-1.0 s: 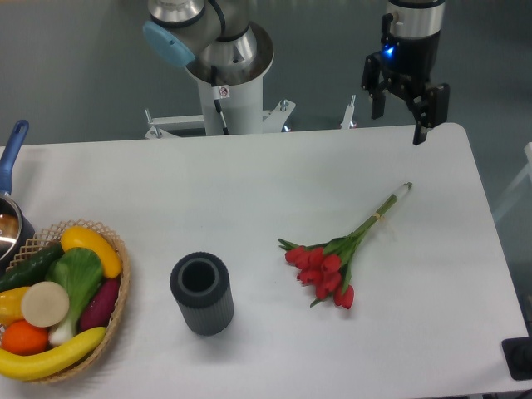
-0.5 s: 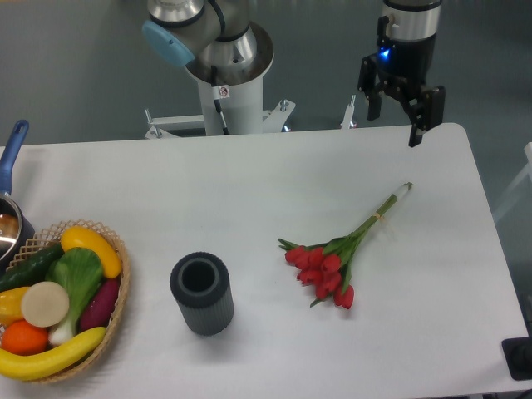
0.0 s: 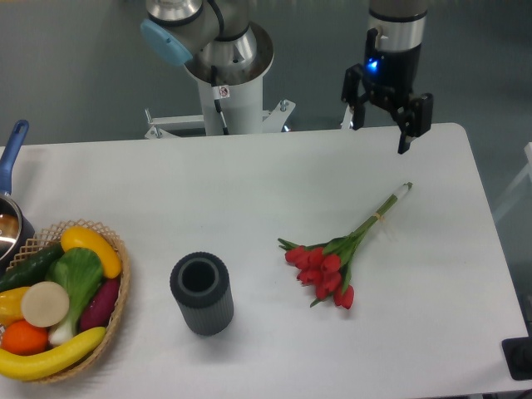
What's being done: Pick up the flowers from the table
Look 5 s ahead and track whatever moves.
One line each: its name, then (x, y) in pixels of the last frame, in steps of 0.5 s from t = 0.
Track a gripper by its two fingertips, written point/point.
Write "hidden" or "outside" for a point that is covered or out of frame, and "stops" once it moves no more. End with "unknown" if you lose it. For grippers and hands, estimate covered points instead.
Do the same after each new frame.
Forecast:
red tulip bouquet: (341, 250) (341, 250) (341, 250) (341, 250) (341, 250) (341, 250) (341, 250) (337, 247) (340, 248) (336, 251) (319, 234)
gripper: (400, 151)/(359, 129) (387, 167)/(341, 148) (382, 205)/(341, 184) (373, 229)/(337, 205) (371, 243)/(336, 219) (364, 248)/(330, 223) (362, 249)/(329, 225) (353, 247)/(336, 234) (354, 246)/(343, 239) (355, 247)/(344, 239) (342, 236)/(327, 230)

